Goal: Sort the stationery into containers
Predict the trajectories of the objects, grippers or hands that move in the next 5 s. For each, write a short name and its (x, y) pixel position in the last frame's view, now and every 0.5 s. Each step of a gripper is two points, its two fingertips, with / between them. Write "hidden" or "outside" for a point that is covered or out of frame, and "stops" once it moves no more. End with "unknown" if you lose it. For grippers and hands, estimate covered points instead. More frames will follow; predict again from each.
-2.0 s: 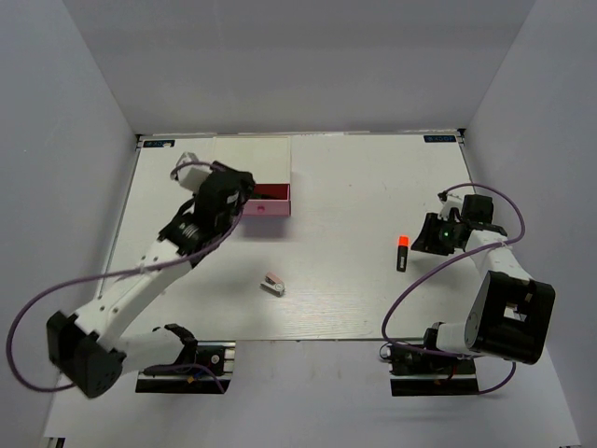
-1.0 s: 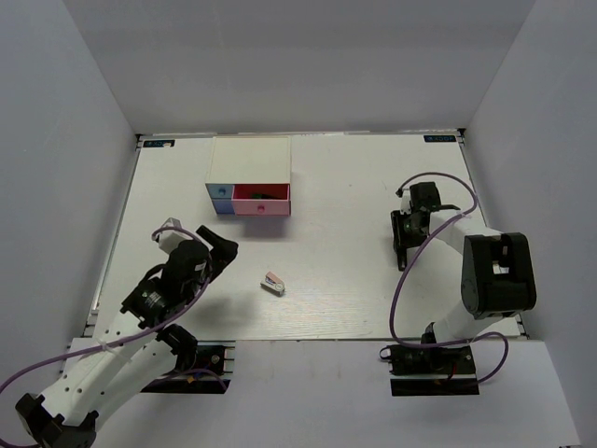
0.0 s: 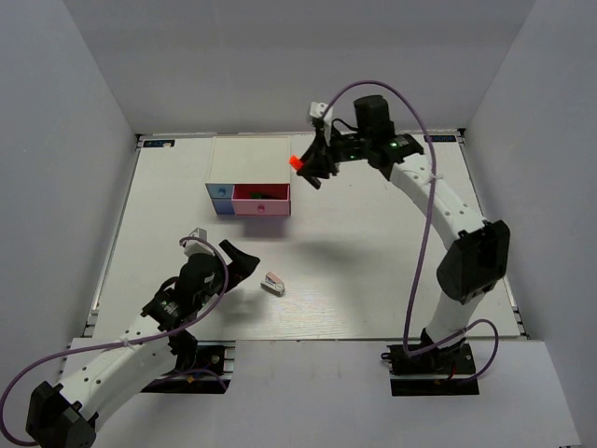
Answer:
black highlighter with orange cap: (305, 173) (262, 180) (259, 188) (260, 197) (260, 197) hidden hidden hidden hidden hidden hidden
robot's left gripper: (237, 271)/(257, 259) (236, 272)/(255, 259) (232, 276)/(251, 263) (232, 277)/(251, 264) (232, 277)/(251, 264) (232, 278)/(251, 265) (232, 279)/(252, 265) (232, 279)/(252, 265) (238, 266)/(250, 258) (243, 250)/(248, 242) (252, 208)/(254, 200)
robot's right gripper: (297, 170)/(299, 163) (249, 183)/(249, 174) (250, 184)/(251, 176) (254, 190)/(256, 172) (260, 194)/(260, 194) (266, 202)/(266, 202) (267, 190)/(267, 190) (268, 188)/(268, 188) (274, 217)/(281, 188) (327, 213)/(329, 210) (355, 217)/(358, 214)

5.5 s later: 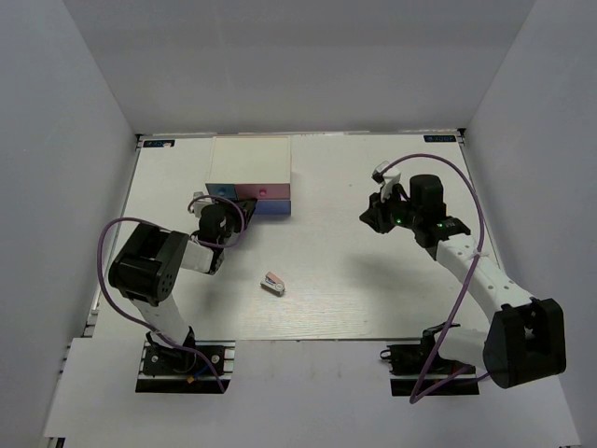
robot's left gripper: (253, 205)/(254, 200) (252, 204)/(255, 197) (246, 233)/(248, 227) (252, 213)/(254, 207) (253, 211)/(255, 204) (255, 209)/(256, 201) (252, 209)/(253, 206) (249, 218)/(249, 214) (252, 217)/(252, 214) stops
robot's right gripper: (361, 216)/(364, 214) (361, 217)/(364, 215) (359, 219)/(363, 217) (359, 220)/(363, 216) (358, 221)/(363, 218) (358, 221)/(363, 217) (358, 220)/(363, 216) (357, 221)/(362, 217) (326, 217)/(328, 211) (275, 200)/(278, 178) (269, 197)/(273, 173)

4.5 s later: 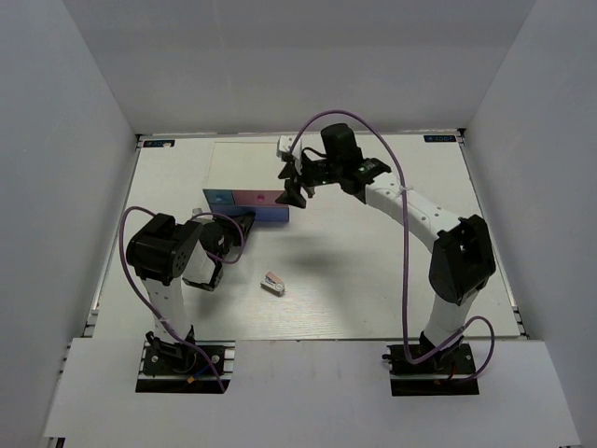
robot's left gripper: (253, 217)/(254, 214) (254, 217)/(255, 213) (255, 217)/(255, 214) (255, 225)/(255, 223) (254, 237)/(254, 237) (251, 218)/(254, 207) (246, 224)/(252, 207) (241, 222)/(249, 202) (241, 227)/(249, 207) (242, 226)/(248, 212) (240, 238)/(248, 217)
robot's right gripper: (275, 200)/(278, 178) (269, 197)/(273, 173) (273, 191)/(276, 173) stops

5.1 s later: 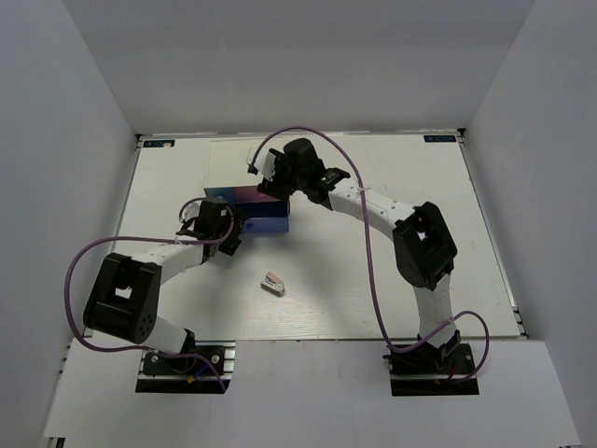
small pink and white stapler: (273, 285) (273, 285) (273, 285) (273, 285) (273, 285) (276, 285) (275, 285) (275, 282) (276, 261) (264, 214) (262, 215)
robot's left gripper: (239, 239)/(249, 217) (237, 226)/(249, 203) (233, 248)/(235, 243) (224, 267)/(236, 251) (213, 278)/(225, 261) (210, 283)/(223, 266) (210, 283)/(222, 265) (210, 282)/(222, 264) (210, 280)/(222, 263) (214, 276)/(226, 259) (214, 277)/(226, 260)
robot's right gripper: (271, 189)/(278, 167) (275, 193)/(282, 170) (297, 228)/(297, 226) (286, 297)/(283, 275) (277, 302)/(280, 277) (277, 292)/(281, 268) (278, 297)/(276, 269) (277, 289)/(275, 279) (277, 261)/(276, 251) (268, 212)/(270, 202) (268, 209)/(270, 198)

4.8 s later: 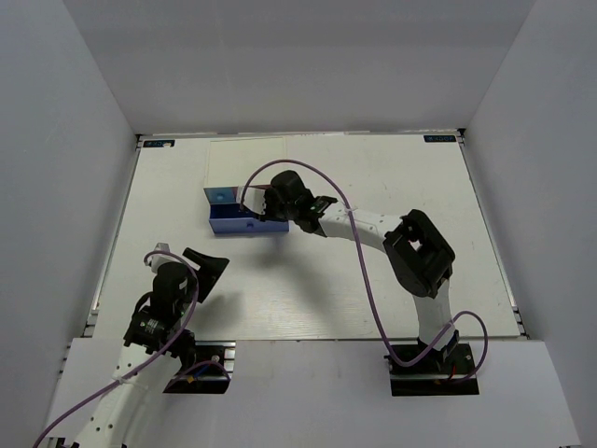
robot's left gripper: (214, 277)/(226, 260) (215, 277)/(227, 260) (220, 273)/(230, 258) (239, 271)/(244, 261) (245, 258)/(250, 247) (250, 252)/(254, 240) (256, 240)/(260, 228) (259, 233)/(262, 221) (261, 230)/(265, 218) (254, 222)/(257, 210) (253, 222)/(257, 209)
robot's right gripper: (268, 209)/(269, 199) (268, 212)/(270, 196) (264, 201)/(264, 200) (255, 188)/(257, 167) (264, 201)/(264, 183) (265, 197)/(266, 180) (263, 183)/(263, 183) (264, 184)/(264, 184) (267, 181)/(267, 181) stops

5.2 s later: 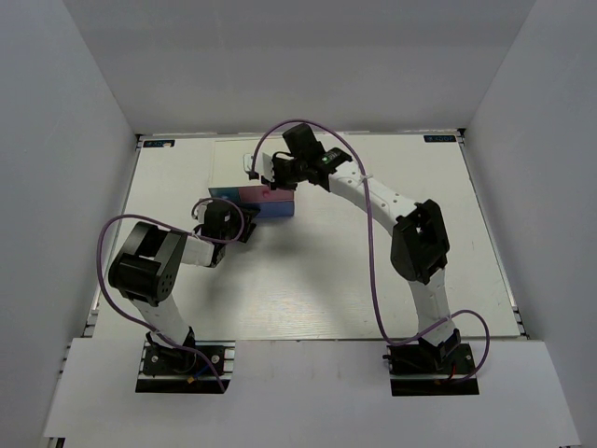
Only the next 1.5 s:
robot's left gripper: (253, 223)/(257, 209) (248, 223)/(253, 208) (239, 260)/(248, 245) (232, 277)/(246, 263)
robot's right gripper: (268, 185)/(268, 185) (265, 186)/(265, 186) (264, 188)/(264, 185) (264, 209)/(268, 181)

